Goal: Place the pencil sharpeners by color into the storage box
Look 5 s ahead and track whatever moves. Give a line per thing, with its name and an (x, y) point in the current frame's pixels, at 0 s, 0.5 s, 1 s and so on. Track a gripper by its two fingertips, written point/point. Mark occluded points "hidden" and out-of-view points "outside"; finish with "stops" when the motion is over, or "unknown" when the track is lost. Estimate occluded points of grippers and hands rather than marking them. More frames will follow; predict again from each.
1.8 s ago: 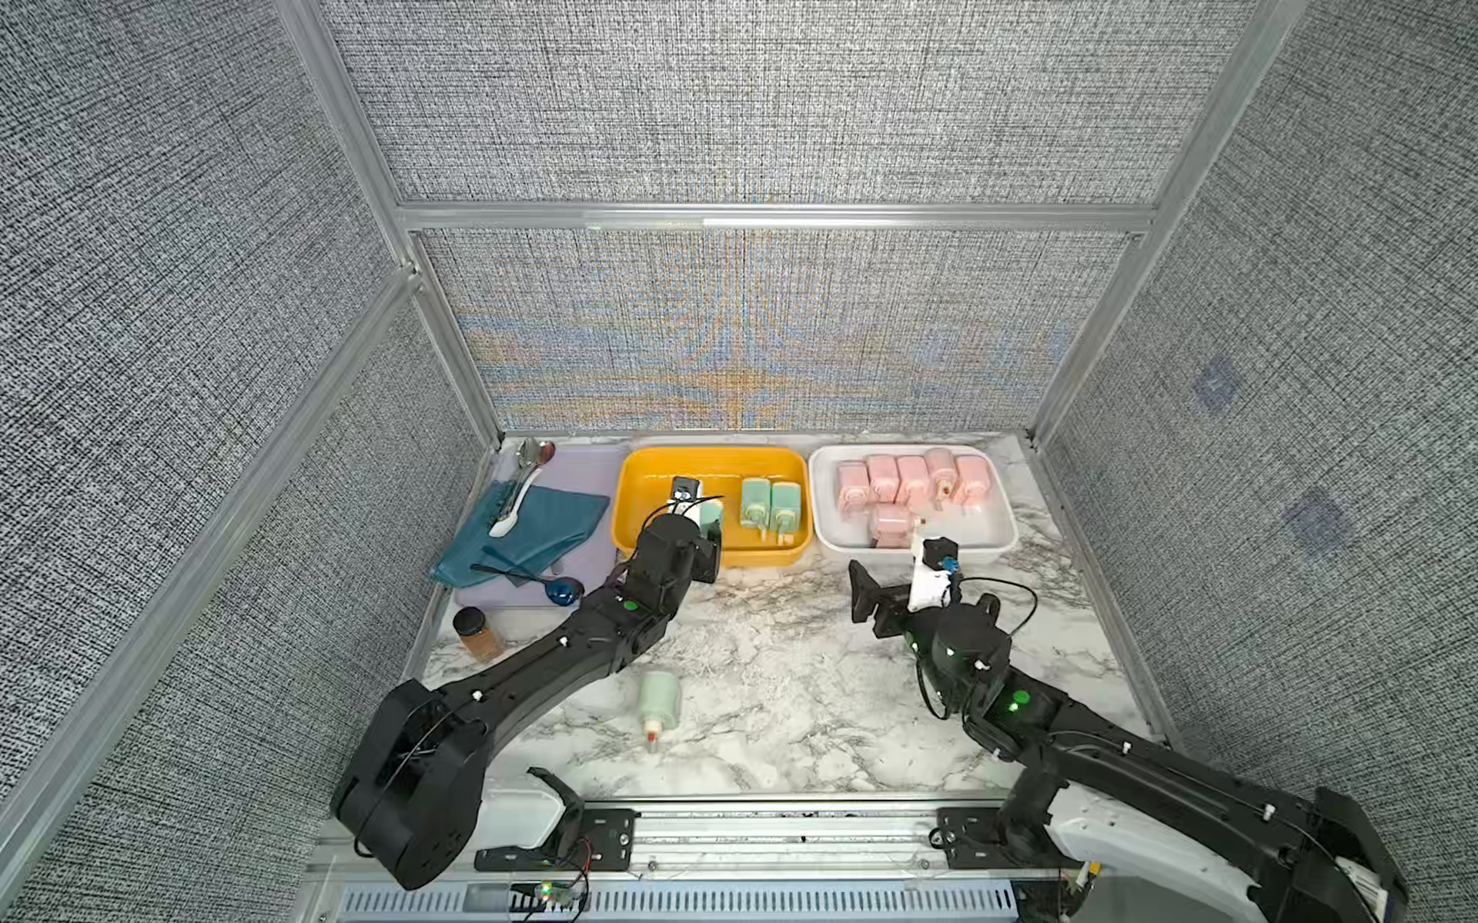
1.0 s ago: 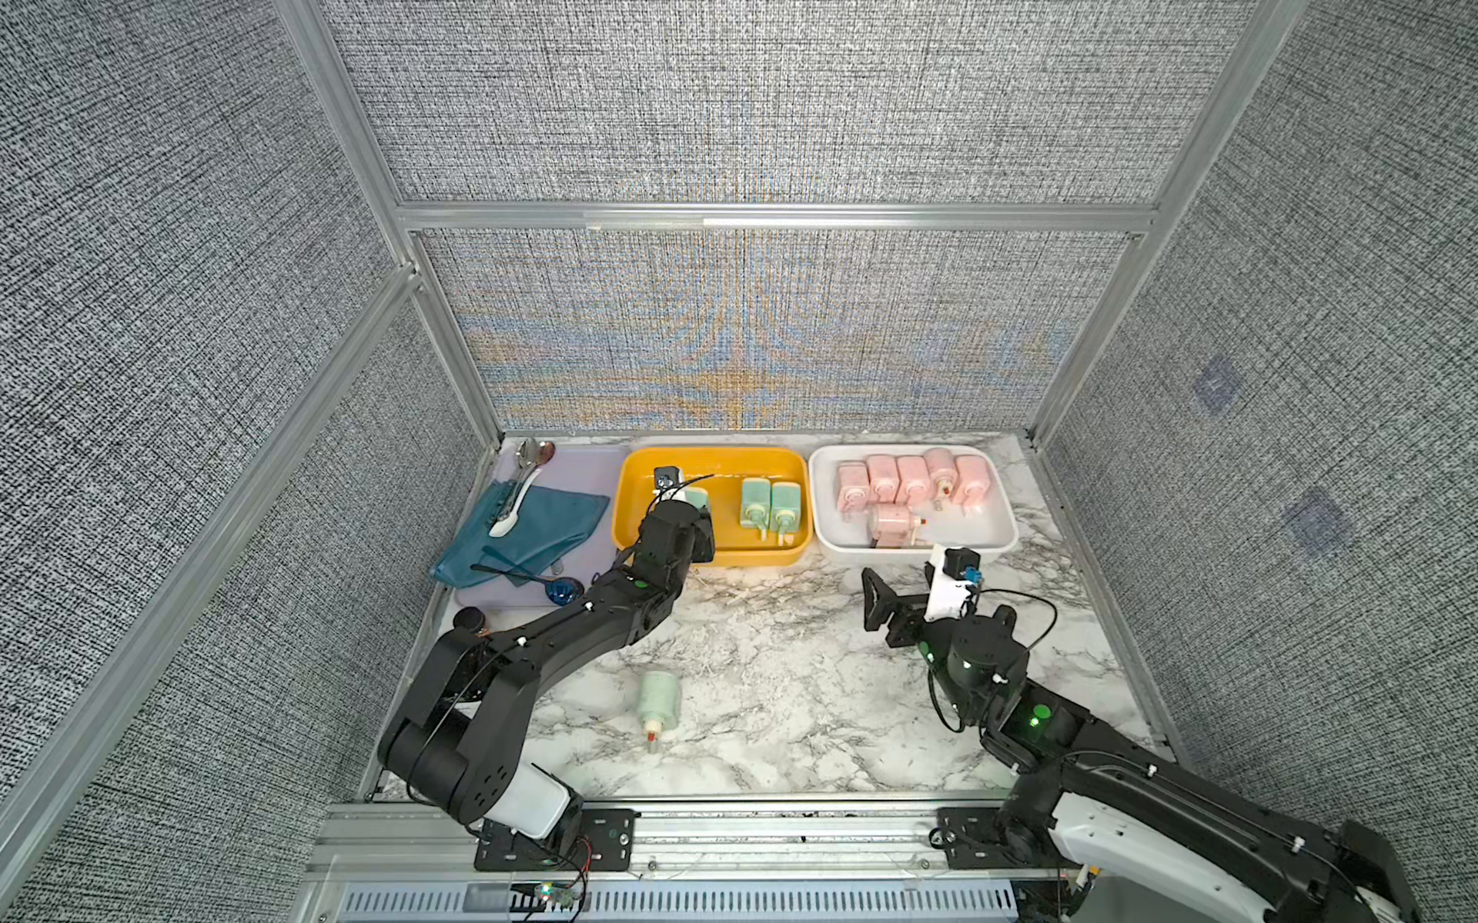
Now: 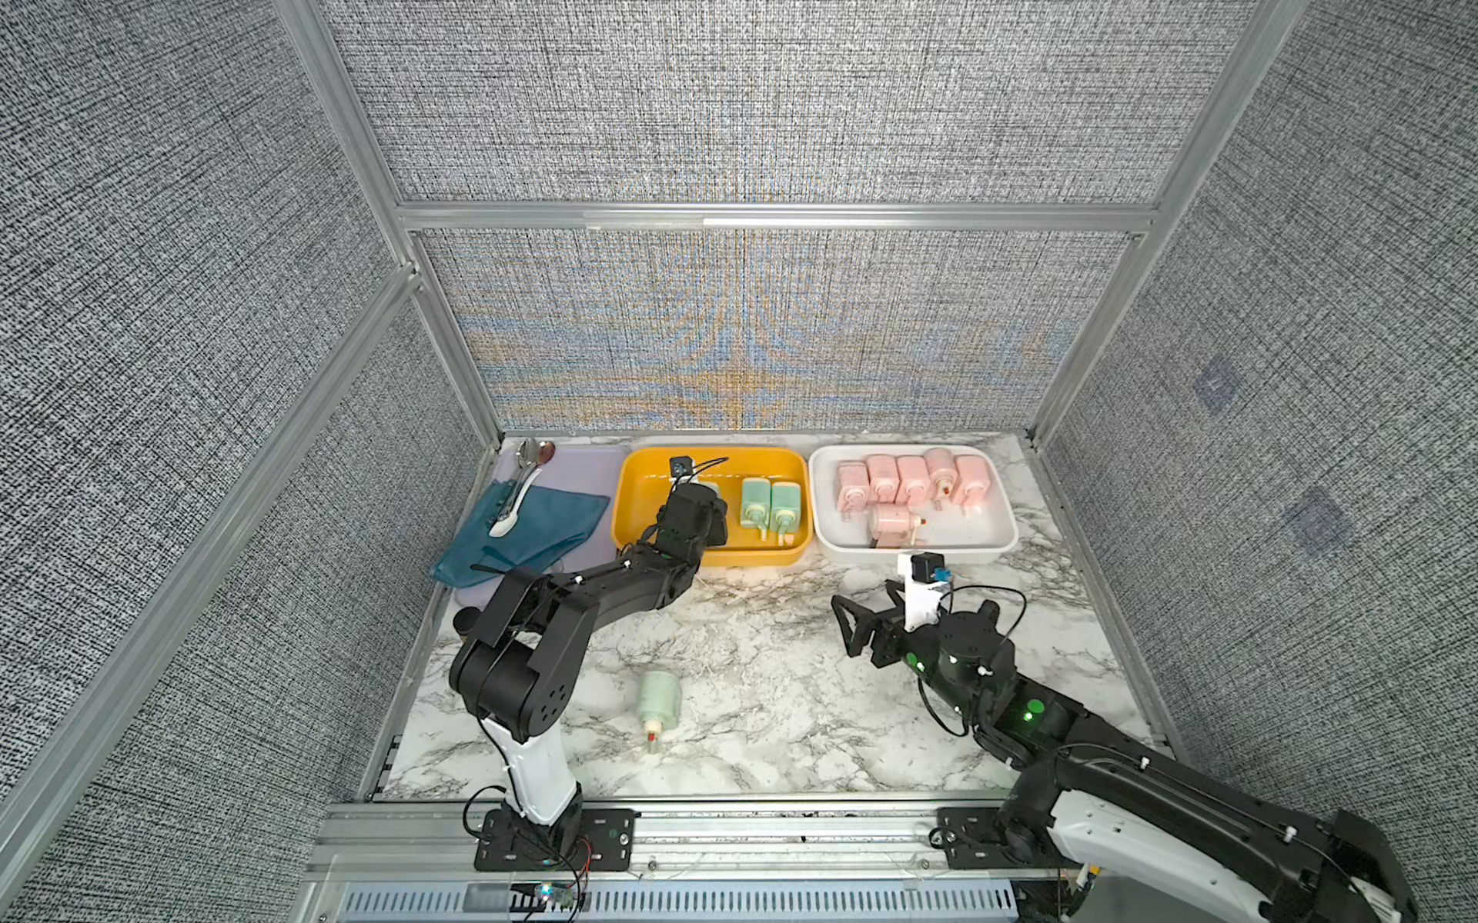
robot's left gripper: (685, 506)/(716, 502) (698, 494)/(727, 486) (707, 502)/(736, 495) (705, 498)/(737, 492) (691, 492)/(742, 480) (705, 492)/(755, 481) (711, 498)/(760, 488) (707, 488)/(758, 481) (663, 503)/(721, 500) (643, 590)/(706, 588) (634, 677)/(699, 681)
robot's right gripper: (833, 599)/(885, 586) (839, 602)/(892, 593) (844, 603)/(897, 595) (843, 606)/(896, 597) (839, 604)/(893, 595) (838, 599)/(893, 590) (839, 599)/(894, 591) (834, 600)/(888, 591) (826, 581)/(881, 576) (817, 562)/(867, 563) (821, 559)/(871, 563)

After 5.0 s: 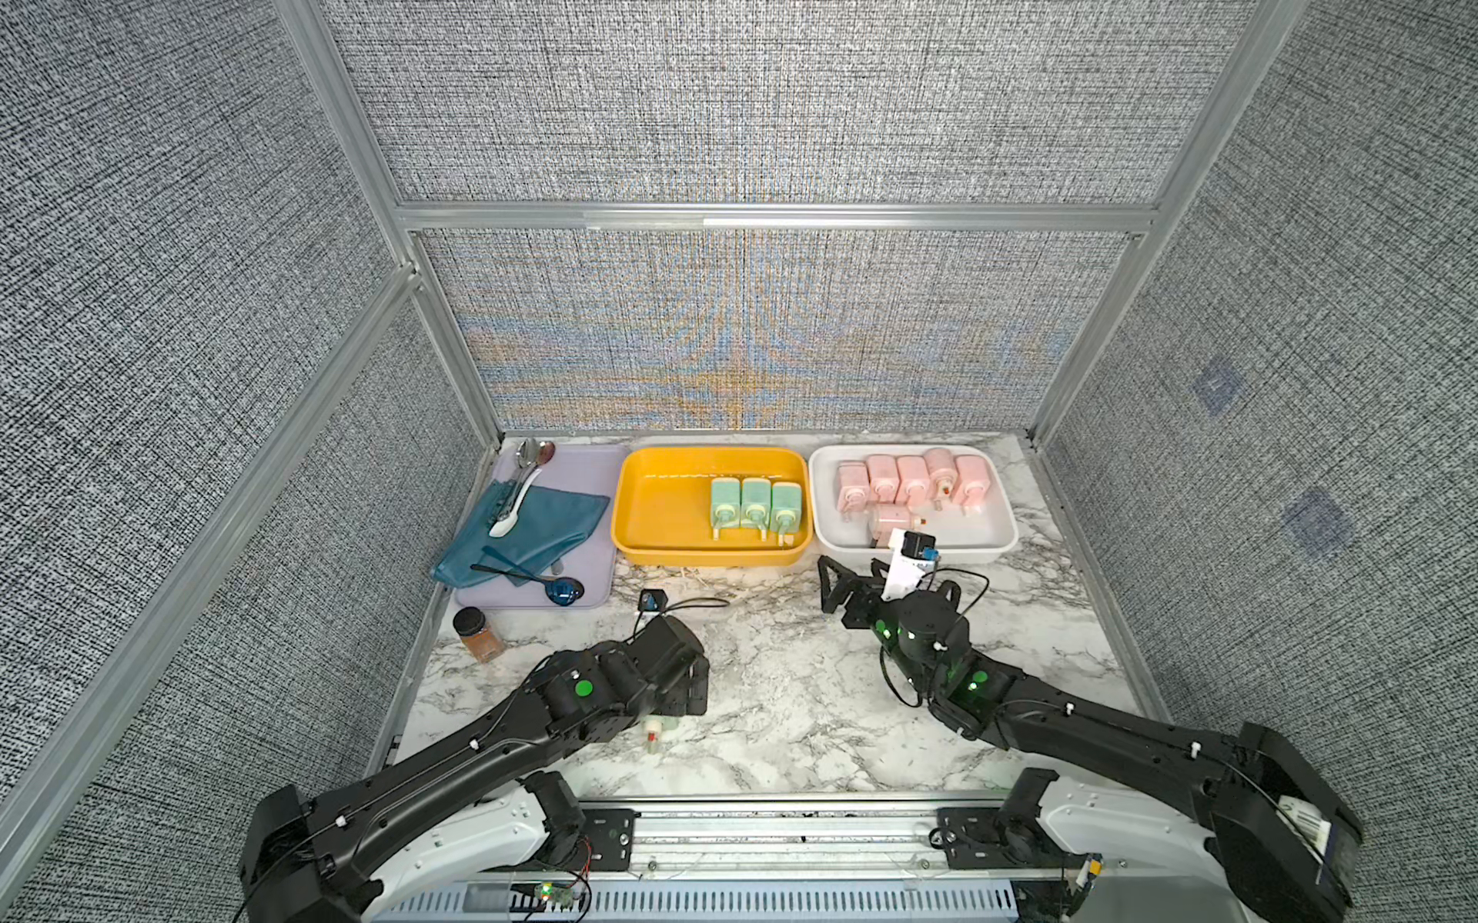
green pencil sharpener: (661, 704) hidden hidden hidden hidden hidden (689, 505) stops
robot's left gripper: (635, 674)/(701, 677) (626, 697)/(686, 699) (637, 691)/(684, 697) (639, 695)/(678, 700) (646, 651)/(684, 652) (650, 542)/(688, 541) (664, 496)/(699, 496) (662, 502)/(694, 500) (671, 504)/(701, 502) stops

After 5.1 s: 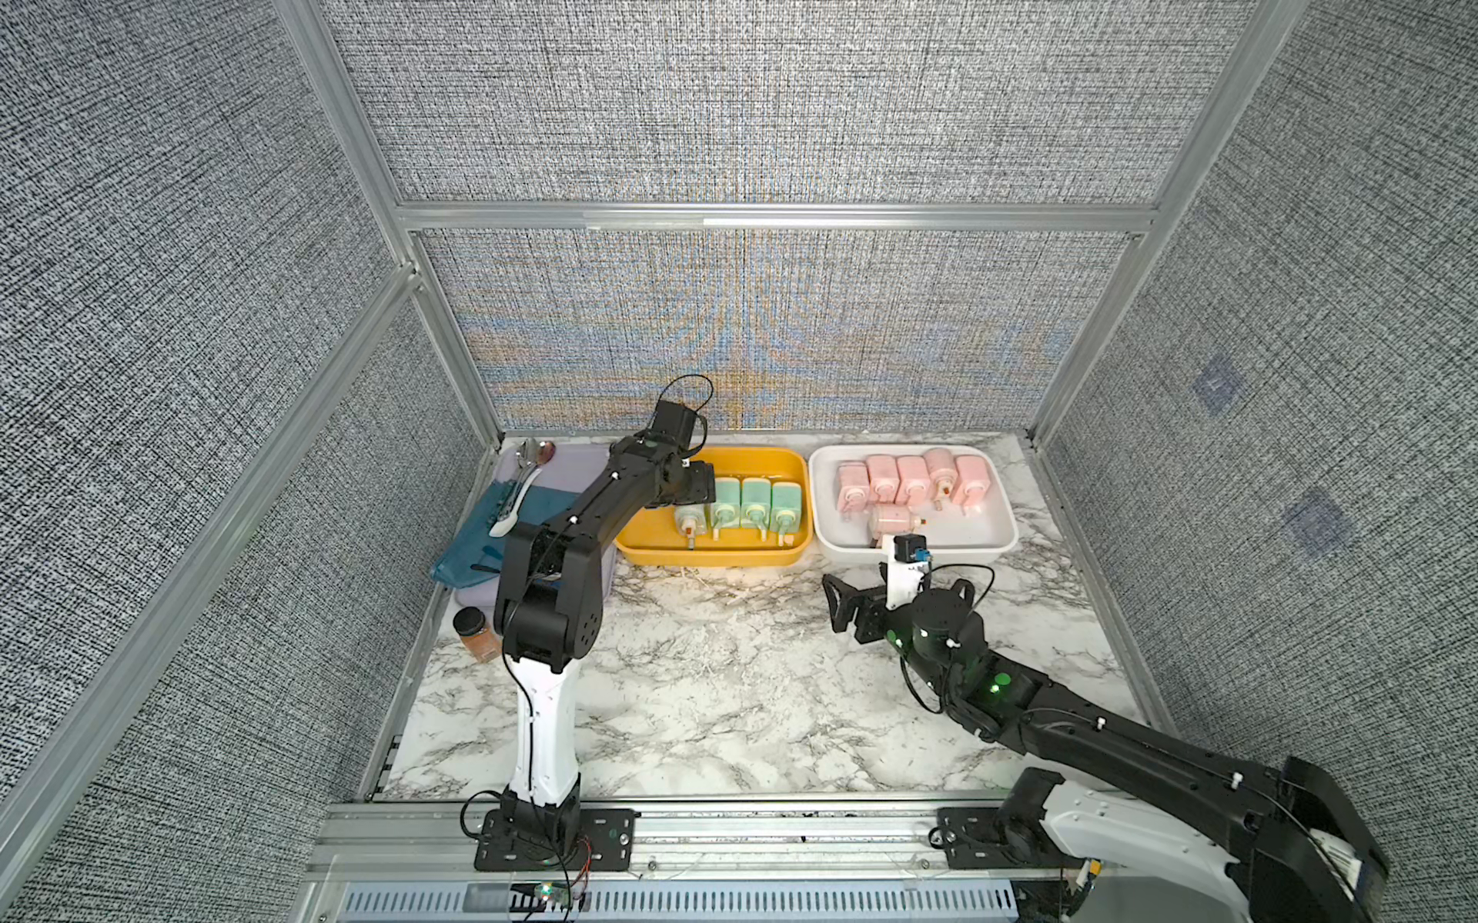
robot's left gripper: (666, 493)/(708, 489) (634, 512)/(691, 506) (570, 571)/(633, 569) (551, 571)/(611, 571) (557, 550)/(614, 553) (551, 556)/(608, 554) (537, 560)/(595, 552) stops
robot's right gripper: (824, 578)/(879, 568) (855, 558)/(915, 554) (936, 558)/(999, 564) (944, 568)/(1003, 571) (939, 564)/(997, 564) (936, 560)/(994, 558) (936, 560)/(995, 558) (931, 569)/(990, 562) (942, 552)/(1000, 551) stops

